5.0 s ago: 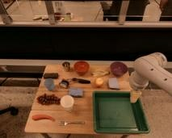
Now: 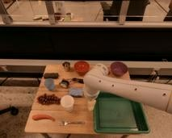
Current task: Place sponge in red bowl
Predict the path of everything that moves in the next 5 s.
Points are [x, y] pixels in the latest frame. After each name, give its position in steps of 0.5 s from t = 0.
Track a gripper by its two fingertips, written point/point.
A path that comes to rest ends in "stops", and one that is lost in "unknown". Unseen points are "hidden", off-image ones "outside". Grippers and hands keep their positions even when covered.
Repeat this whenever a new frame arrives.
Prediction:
robot's right gripper: [90, 108]/[83, 90] [85, 108]/[79, 90] [82, 107]/[77, 90] [81, 107]/[76, 91] [78, 104]/[72, 86] [77, 103]/[70, 86] [76, 99]/[68, 83] [76, 97]/[69, 81] [76, 97]/[71, 81] [77, 97]/[73, 82] [78, 97]/[75, 83]

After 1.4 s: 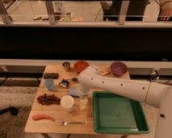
robot's right gripper: [82, 107]/[76, 91] [79, 105]/[73, 87] [77, 103]/[71, 86] [76, 100]/[68, 83] [76, 97]/[69, 81] [76, 96]/[70, 81] [76, 97]/[72, 82] [78, 97]/[75, 82] [77, 98]/[75, 85] [76, 96]/[74, 85] [76, 92]/[74, 84]

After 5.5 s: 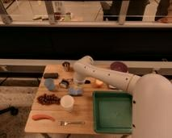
robot's right gripper: [75, 91]/[74, 84] [75, 95]/[73, 80] [70, 94]/[67, 78] [70, 94]/[66, 78] [71, 94]/[67, 78] [71, 91]/[68, 76] [74, 92]/[71, 78] [76, 93]/[74, 79] [77, 96]/[75, 82] [77, 97]/[75, 83] [77, 96]/[75, 84]

